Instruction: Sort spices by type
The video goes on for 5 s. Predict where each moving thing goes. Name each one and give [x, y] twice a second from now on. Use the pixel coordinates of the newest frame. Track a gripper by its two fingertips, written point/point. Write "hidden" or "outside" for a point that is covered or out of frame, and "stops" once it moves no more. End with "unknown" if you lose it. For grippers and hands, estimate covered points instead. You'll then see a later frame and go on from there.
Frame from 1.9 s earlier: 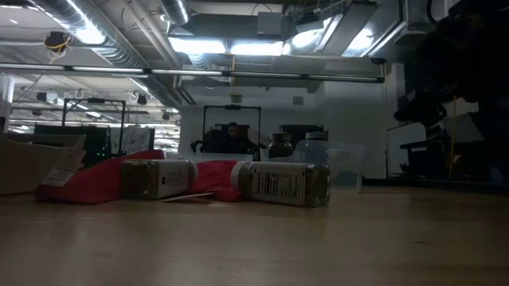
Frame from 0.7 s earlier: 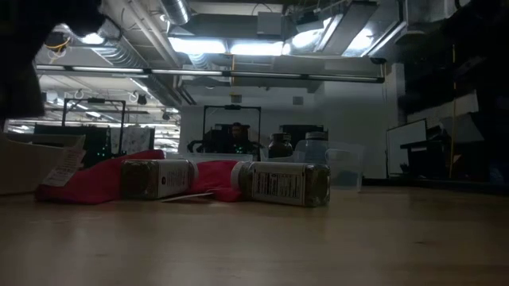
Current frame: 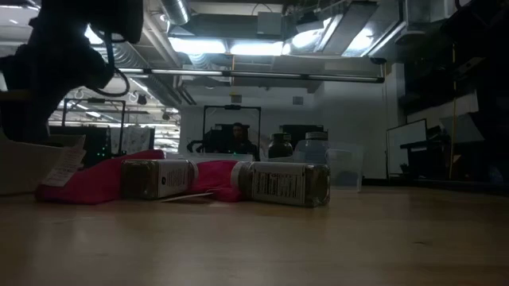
dark jar with yellow lid: [16, 125] [22, 129] [28, 133] stops
left gripper: [12, 140]/[33, 139] [18, 143]/[38, 142] [24, 146]/[43, 145] [26, 137]/[46, 135] [45, 108]/[65, 102] [142, 83]/[153, 59] [200, 70]/[207, 35] [167, 96]/[186, 66] [144, 145]/[175, 124] [148, 168]/[183, 161] [156, 174]/[188, 174]

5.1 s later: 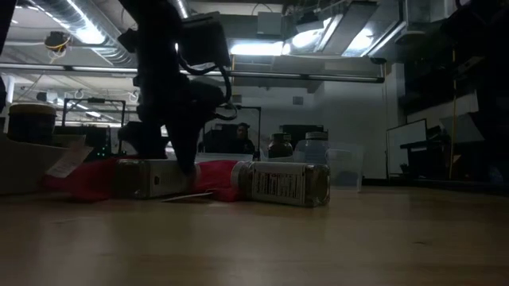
white-capped bottle of brown spice: [156, 178] [156, 176] [155, 177] [161, 163] [177, 139] [221, 117] [235, 114] [241, 137] [242, 149] [243, 157] [242, 160]
left gripper: [157, 175]/[188, 176] [167, 174]/[187, 173] [168, 175]/[186, 175] [170, 159]/[190, 158] [181, 133]/[205, 130] [221, 110]/[242, 105] [226, 105]/[248, 102] [230, 129]/[252, 129] [231, 142]/[253, 142] [231, 151]/[254, 151] [223, 153]/[257, 153]
right gripper: [399, 114]/[400, 100] [399, 106]/[400, 87] [399, 104]/[400, 84] [393, 94]/[399, 69] [381, 82]/[392, 53] [356, 86]/[362, 60] [343, 83]/[346, 60] [343, 87]/[348, 64] stops

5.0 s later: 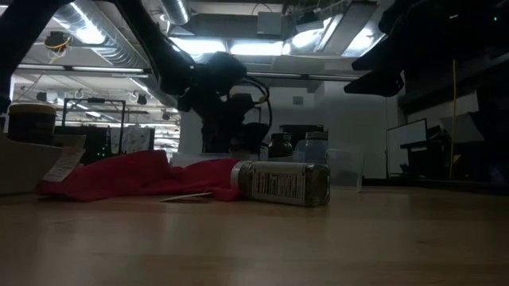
white-capped bottle of green herbs: [282, 184] [282, 184] [282, 184] [282, 184] [282, 183] [283, 183] [271, 170] [248, 143] [212, 89] [201, 70] [192, 45]
left gripper: [223, 153]/[257, 153] [241, 125]/[259, 127] [226, 99]/[241, 98] [223, 101]/[236, 98] [221, 102]/[232, 99] [219, 103]/[230, 100] [221, 101]/[229, 94] [218, 93]/[222, 81] [185, 66]/[190, 59] [168, 60]/[182, 52] [153, 49]/[166, 28]
right gripper: [344, 88]/[349, 65] [345, 91]/[356, 60] [333, 97]/[341, 61] [317, 123]/[311, 90] [311, 149]/[296, 127] [312, 174]/[291, 171] [300, 175]/[278, 175] [276, 152]/[256, 145] [242, 99]/[220, 88] [231, 81]/[207, 67] [223, 61]/[196, 41]

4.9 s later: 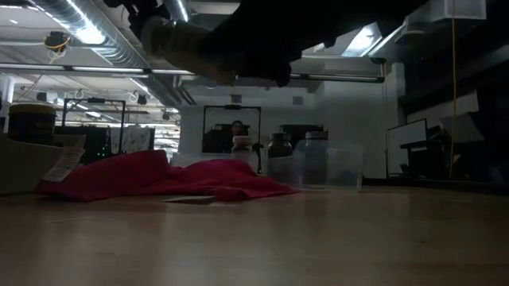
white-capped bottle of green herbs: [193, 50] [188, 25] [191, 15] [189, 11] [190, 10] [193, 13] [198, 56] [197, 96] [196, 133] [196, 156] [197, 158]
left gripper: [154, 51]/[167, 32] [150, 43]/[163, 12] [157, 37]/[166, 3] [158, 36]/[169, 2] [160, 36]/[171, 3] [161, 38]/[174, 6] [174, 62]/[189, 47] [180, 95]/[194, 89] [184, 129]/[195, 128] [185, 148]/[195, 150] [183, 145]/[193, 144]
right gripper: [224, 65]/[197, 47] [219, 47]/[189, 18] [219, 38]/[191, 8] [218, 33]/[192, 4] [221, 33]/[196, 2] [234, 33]/[224, 0] outside outside outside [387, 77]/[393, 57] [396, 95]/[395, 79]

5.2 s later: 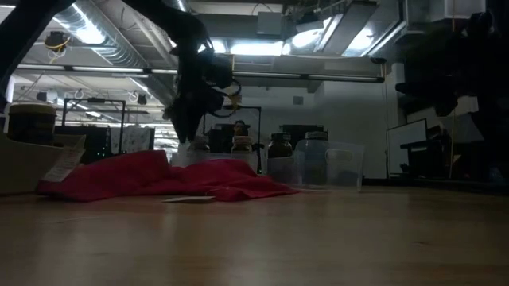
left gripper: [182, 144]/[192, 142] [178, 103]/[181, 93] [174, 63]/[170, 44] [167, 43]/[157, 20] [153, 55]/[142, 34] [140, 67]/[126, 48] [135, 72]/[119, 54] stops

